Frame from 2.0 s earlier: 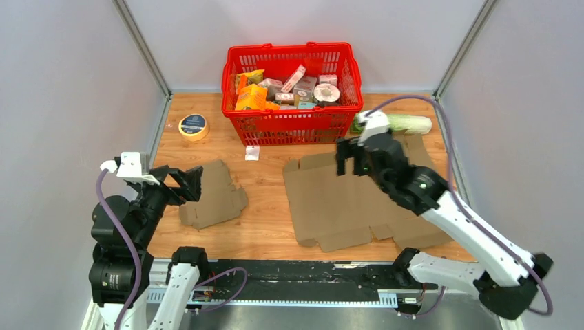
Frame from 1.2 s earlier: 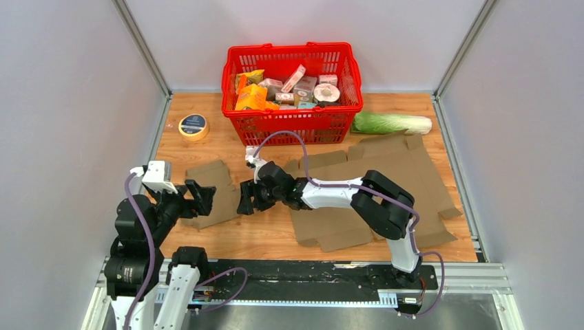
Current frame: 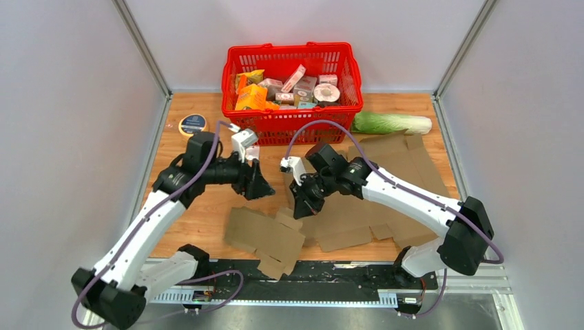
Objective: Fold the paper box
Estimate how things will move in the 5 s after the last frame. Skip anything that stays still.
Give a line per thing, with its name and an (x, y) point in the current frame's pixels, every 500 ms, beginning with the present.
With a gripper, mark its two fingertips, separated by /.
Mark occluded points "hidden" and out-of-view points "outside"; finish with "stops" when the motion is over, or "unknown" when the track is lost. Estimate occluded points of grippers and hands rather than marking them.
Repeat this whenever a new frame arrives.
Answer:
small brown cardboard box blank: (265, 239) (262, 237) (264, 226) (271, 211) (278, 209) (278, 204) (282, 203) (280, 205) (283, 214) (287, 222) (287, 212)
robot's left gripper: (263, 181)/(274, 191) (280, 198)/(284, 210) (287, 206)/(287, 206) (274, 179)/(274, 179) (273, 177)/(273, 177) (237, 167)/(244, 171) (282, 164)/(282, 164) (293, 165)/(293, 165) (300, 171)/(300, 171) (273, 178)/(281, 182) (249, 178)/(250, 179)
robot's right gripper: (295, 216)/(295, 216) (299, 213)/(299, 213) (296, 212)/(300, 201) (306, 200)/(313, 180) (302, 191)/(302, 184) (302, 182)/(302, 182) (299, 189)/(299, 189) (300, 186)/(300, 186) (301, 192)/(301, 192) (306, 191)/(306, 191) (309, 184)/(309, 184)

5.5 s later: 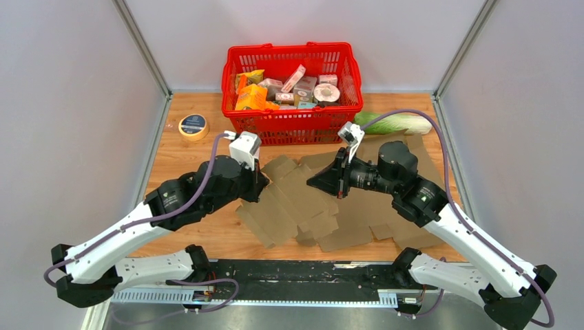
small brown cardboard box blank: (287, 201) (292, 205) (294, 210) (294, 214) (291, 218) (286, 218) (273, 218) (267, 212) (266, 210) stops
robot's left gripper: (269, 180)/(269, 180) (274, 189)/(274, 189) (258, 180)/(270, 185) (273, 178)/(280, 180) (271, 181)/(277, 183) (271, 184)/(271, 184) (255, 184)/(255, 184) (246, 179)/(246, 179) stops
robot's right gripper: (308, 181)/(308, 181) (302, 179)/(302, 179) (299, 187)/(299, 187) (289, 193)/(289, 193) (286, 195)/(286, 195) (282, 193)/(282, 193) (270, 172)/(287, 168) (270, 181)/(280, 193) (264, 177)/(270, 190) (258, 171)/(264, 183) (259, 175)/(262, 181)

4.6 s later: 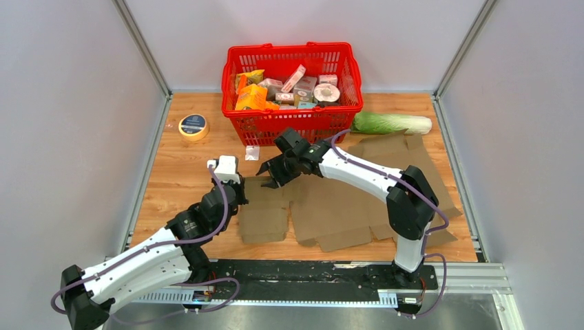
small brown cardboard box blank: (266, 208) (266, 207) (266, 208) (269, 206) (272, 206) (276, 203) (279, 200) (282, 199) (283, 197) stops
large flat brown cardboard sheet: (369, 193) (369, 193) (369, 193) (369, 193) (377, 190) (383, 186) stops
robot's left gripper: (243, 177)/(243, 177) (242, 178)/(242, 178) (242, 180)/(242, 180) (242, 180)/(242, 180) (230, 191)/(240, 192) (225, 204)/(230, 203) (232, 206)/(237, 205) (243, 213)/(246, 213) (252, 207)/(256, 207) (251, 204)/(260, 205) (252, 199)/(262, 199)
robot's right gripper: (259, 175)/(263, 183) (258, 175)/(262, 183) (258, 174)/(262, 183) (258, 177)/(259, 177) (258, 182)/(258, 182) (259, 184)/(259, 184) (264, 188)/(264, 188) stops

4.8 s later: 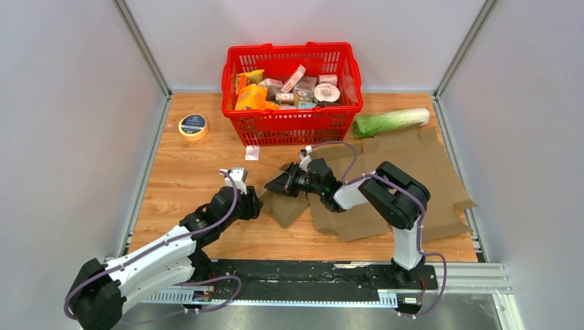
small brown cardboard box blank: (285, 196) (287, 196) (287, 202) (287, 210) stops
robot's left gripper: (251, 201)/(261, 202) (253, 194)/(260, 194) (251, 186)/(254, 186) (243, 193)/(254, 192) (246, 209)/(255, 208) (247, 210)/(255, 209) (249, 204)/(256, 204) (250, 201)/(258, 201) stops

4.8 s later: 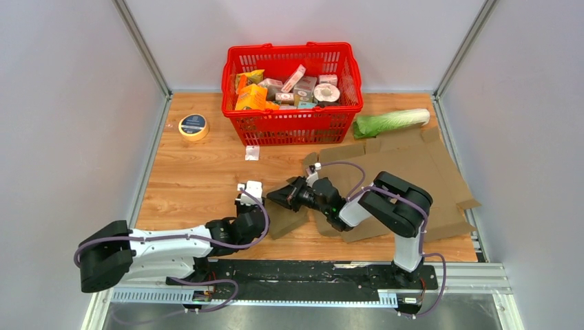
robot's right gripper: (267, 194)/(267, 194) (268, 199)/(268, 199) (273, 195)/(278, 204) (269, 187)/(278, 195) (275, 190)/(277, 192) (274, 188)/(274, 188) (274, 189)/(274, 189) (276, 188)/(276, 188) (276, 186)/(276, 186) (278, 185)/(278, 185) (289, 185)/(300, 192)

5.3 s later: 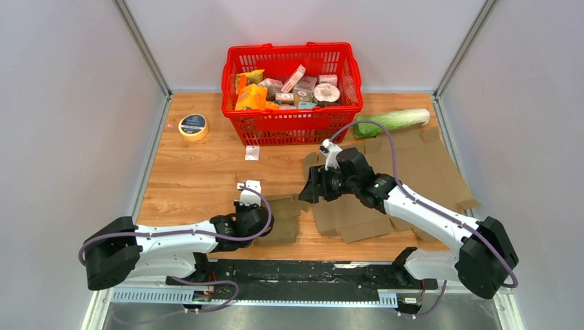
robot's right gripper: (299, 197)/(312, 193) (283, 196)/(294, 194) (273, 189)/(280, 190) (280, 190)/(291, 192) (273, 192)/(280, 195) (278, 193)/(292, 198) (296, 210)/(296, 210) (292, 200)/(292, 200) (294, 201)/(294, 201) (293, 203)/(293, 203) (280, 202)/(280, 202)

